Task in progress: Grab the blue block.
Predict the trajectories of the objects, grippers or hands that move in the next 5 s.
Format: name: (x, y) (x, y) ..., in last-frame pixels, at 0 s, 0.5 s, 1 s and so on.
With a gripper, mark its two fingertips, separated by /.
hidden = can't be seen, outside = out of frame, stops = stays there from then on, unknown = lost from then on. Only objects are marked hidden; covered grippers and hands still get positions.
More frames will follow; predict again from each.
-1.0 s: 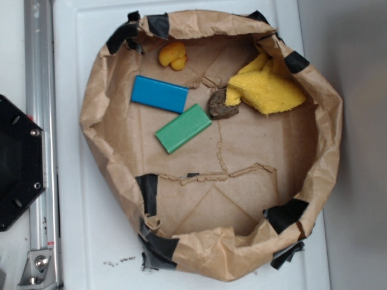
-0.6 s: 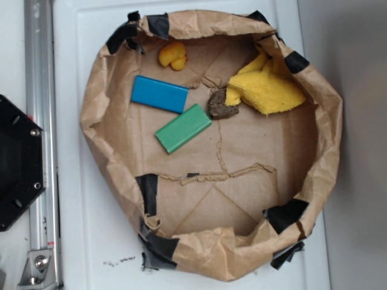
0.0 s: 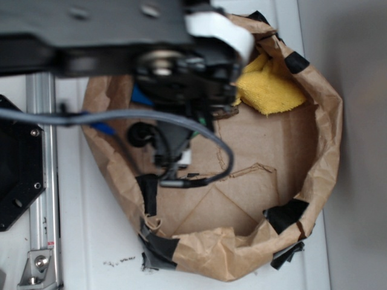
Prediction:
blue block: (160, 94) hidden (160, 94) (160, 94) (161, 91) (161, 91) (157, 104) stops
black robot gripper: (172, 128)/(183, 68) (153, 126)/(165, 69) (148, 105)/(168, 53) (156, 105)/(171, 58) (163, 109)/(175, 62) (164, 112)/(174, 66) (160, 120)/(170, 76) (179, 122)/(185, 84) (180, 124)/(187, 89) (150, 122)/(168, 69) (153, 126)/(169, 75)

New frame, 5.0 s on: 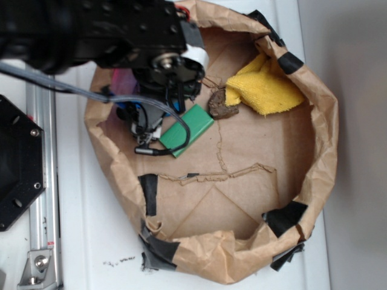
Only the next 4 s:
blue block: (156, 106) (158, 111) (158, 113) (158, 113) hidden hidden hidden hidden (174, 105)
green block: (186, 130) (190, 132) (190, 132) (190, 132) hidden (190, 132) (193, 133) (196, 134) (198, 135)
black robot gripper: (153, 126)/(169, 75) (172, 135)/(176, 81) (175, 138)/(178, 84) (174, 143)/(180, 88) (164, 143)/(176, 89) (143, 136)/(164, 84) (147, 132)/(166, 83) (156, 128)/(172, 83) (166, 125)/(177, 82)

